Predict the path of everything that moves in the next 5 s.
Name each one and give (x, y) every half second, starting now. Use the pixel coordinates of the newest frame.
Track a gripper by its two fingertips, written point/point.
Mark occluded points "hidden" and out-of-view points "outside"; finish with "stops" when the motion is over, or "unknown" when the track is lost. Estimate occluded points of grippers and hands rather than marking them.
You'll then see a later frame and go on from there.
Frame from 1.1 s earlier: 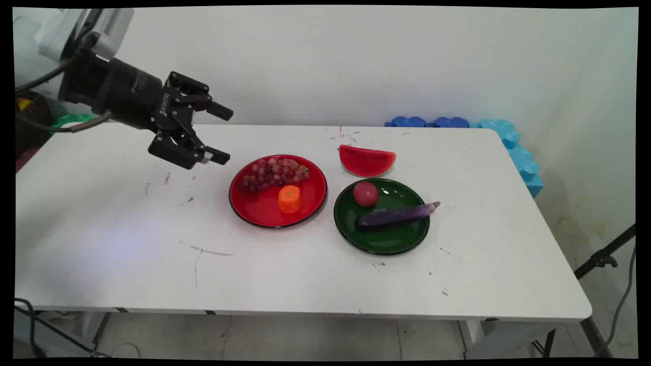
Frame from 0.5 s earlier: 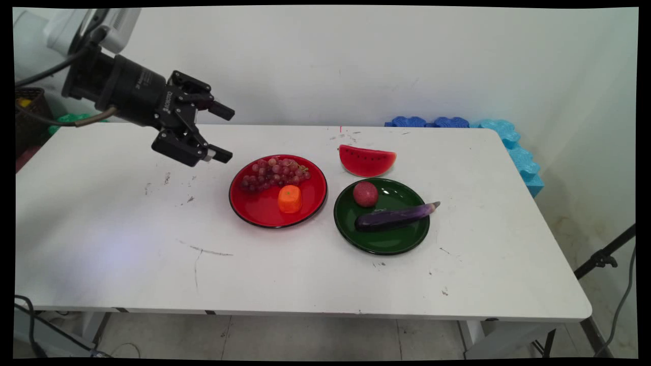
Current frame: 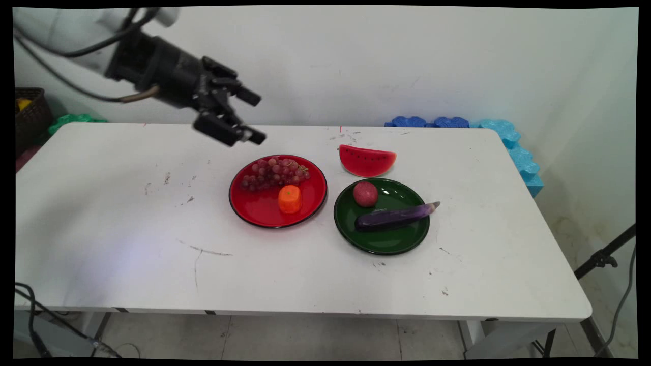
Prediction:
purple eggplant: (396, 217) (396, 217) (396, 217) (396, 217) (396, 217) (396, 215) (396, 214) (396, 211) (384, 195) (351, 208) (312, 232)
black robot gripper: (258, 101)/(264, 139) (310, 109)/(323, 144) (349, 147)/(361, 178) (370, 174)/(380, 199) (392, 200)/(399, 221) (392, 202)/(398, 221) (392, 204)/(398, 221) (392, 204)/(397, 221) (380, 189)/(385, 205) (349, 201)/(350, 218) (311, 224)/(306, 243)

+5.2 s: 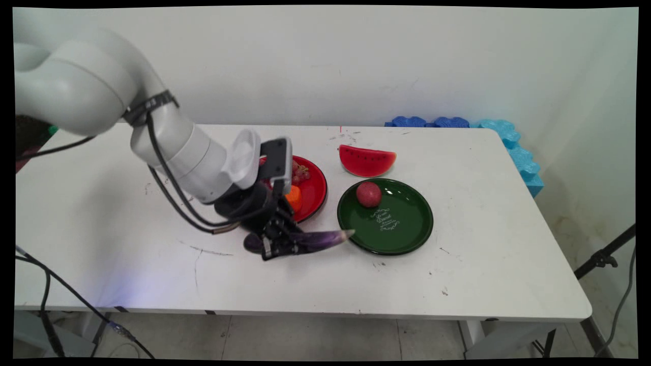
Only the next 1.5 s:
purple eggplant: (296, 242) (294, 257) (301, 264) (305, 264)
black robot gripper: (296, 233)/(289, 253) (294, 248)/(288, 269) (301, 255)/(296, 275) (305, 255)/(301, 277)

